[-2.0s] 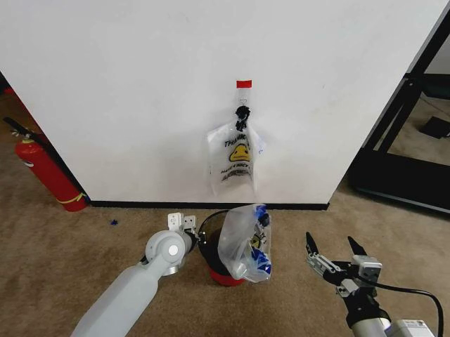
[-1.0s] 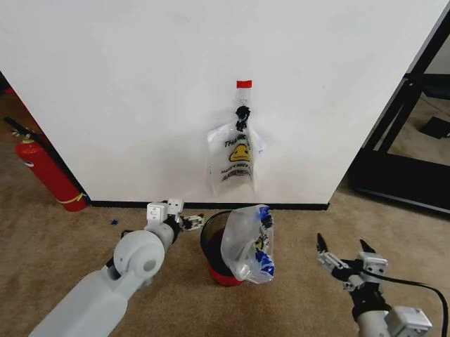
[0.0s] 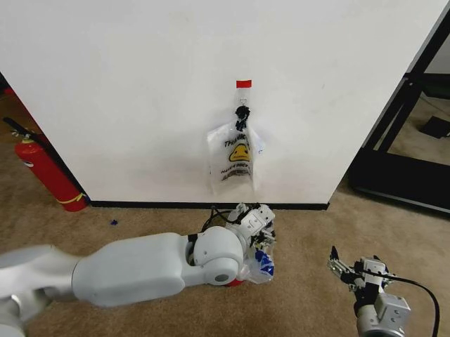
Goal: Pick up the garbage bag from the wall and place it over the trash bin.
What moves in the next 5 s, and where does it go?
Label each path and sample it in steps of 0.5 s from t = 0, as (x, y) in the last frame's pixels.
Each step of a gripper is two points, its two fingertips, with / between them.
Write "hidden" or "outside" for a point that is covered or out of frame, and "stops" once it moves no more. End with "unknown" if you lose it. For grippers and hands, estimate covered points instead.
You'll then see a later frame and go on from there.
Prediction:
robot's left gripper: (253, 206)/(274, 228) (250, 214)/(268, 235) (246, 218)/(255, 227) (253, 227)/(253, 227) (260, 222)/(260, 222) (252, 225)/(252, 225) (253, 226)/(254, 226) (250, 225)/(250, 225) (249, 226)/(249, 226) (236, 226)/(236, 226) (227, 229)/(227, 229)
robot's right gripper: (371, 256)/(335, 248) (363, 256)/(328, 249) (364, 250)/(329, 243) (345, 250)/(312, 245) (308, 229)/(283, 227) (282, 230)/(259, 231) (274, 233)/(251, 236) (268, 236)/(250, 237) (260, 240)/(254, 240) (261, 243)/(261, 243) (266, 242)/(266, 242)

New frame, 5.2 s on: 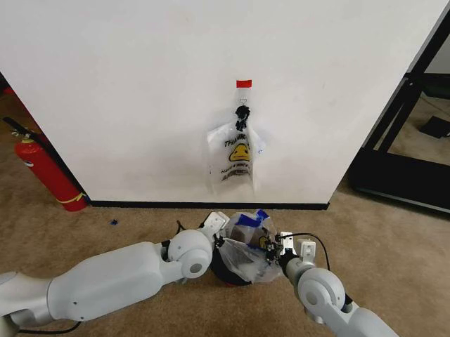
robot's left gripper: (218, 229)/(218, 229) (216, 233)/(216, 233) (219, 228)/(228, 235) (216, 224)/(236, 241) (218, 221)/(240, 239) (222, 218)/(244, 237) (222, 214)/(244, 234) (235, 211)/(258, 234) (236, 220)/(258, 239) (253, 208)/(278, 219) (242, 203)/(267, 206)
robot's right gripper: (266, 242)/(266, 242) (267, 243)/(266, 243) (265, 243)/(265, 243) (269, 241)/(261, 241) (277, 236)/(257, 234) (273, 237)/(259, 235) (269, 235)/(268, 235) (269, 236)/(269, 236) (269, 235)/(269, 235) (270, 237)/(269, 237) (271, 238)/(271, 238)

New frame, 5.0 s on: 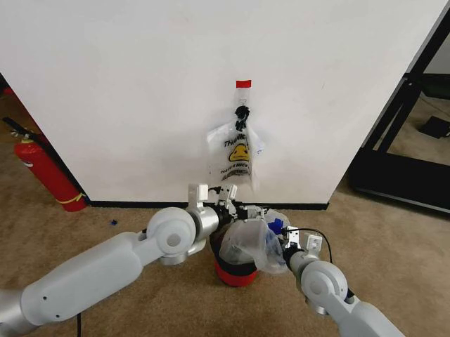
robot's left gripper: (242, 203)/(267, 206) (233, 194)/(259, 193) (235, 193)/(261, 197) (252, 195)/(263, 223) (261, 206)/(264, 232) (257, 214)/(257, 227) (256, 216)/(255, 240) (262, 219)/(262, 236) (265, 228)/(265, 231) (269, 220)/(269, 220) (262, 201)/(262, 201)

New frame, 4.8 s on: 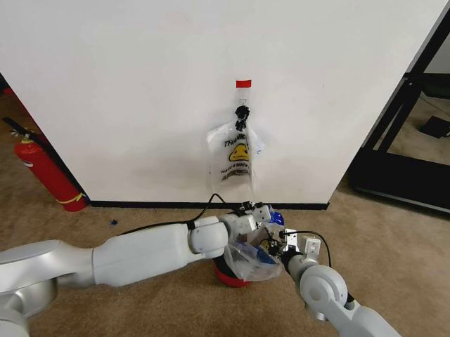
clear plastic bag with blue print: (253, 246) (253, 244) (247, 242) (238, 244) (235, 248) stops
robot's left gripper: (266, 205)/(266, 205) (254, 196)/(254, 196) (238, 198)/(238, 198) (214, 207)/(214, 208) (202, 224)/(202, 224) (197, 225)/(200, 228) (190, 216)/(202, 227) (178, 191)/(199, 203) (217, 223)/(236, 246) (241, 222)/(256, 245) (245, 232)/(252, 244)

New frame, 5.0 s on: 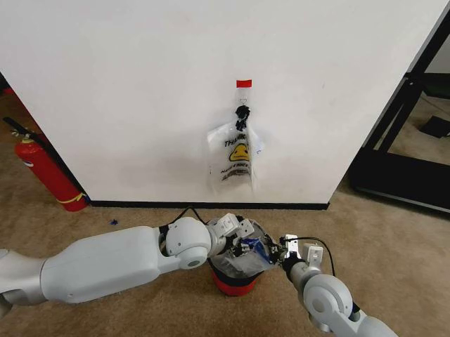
clear plastic bag with blue print: (236, 248) (236, 246) (237, 246) (243, 253) stops
robot's left gripper: (245, 232)/(252, 244) (244, 238)/(249, 246) (246, 250)/(246, 250) (246, 288)/(246, 289) (234, 293)/(235, 293) (233, 290)/(233, 290) (228, 293)/(229, 294) (215, 270)/(226, 291) (205, 231)/(227, 247) (207, 239)/(217, 247) (213, 243)/(213, 243)

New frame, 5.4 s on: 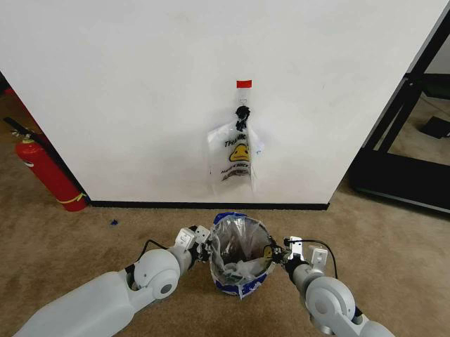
robot's left gripper: (208, 243)/(208, 243) (199, 247)/(199, 247) (206, 258)/(206, 258) (213, 259)/(213, 259) (189, 243)/(198, 247) (167, 238)/(188, 247) (215, 236)/(235, 246) (229, 234)/(233, 236) (236, 251)/(236, 252) (240, 254)/(240, 254) (232, 255)/(232, 256)

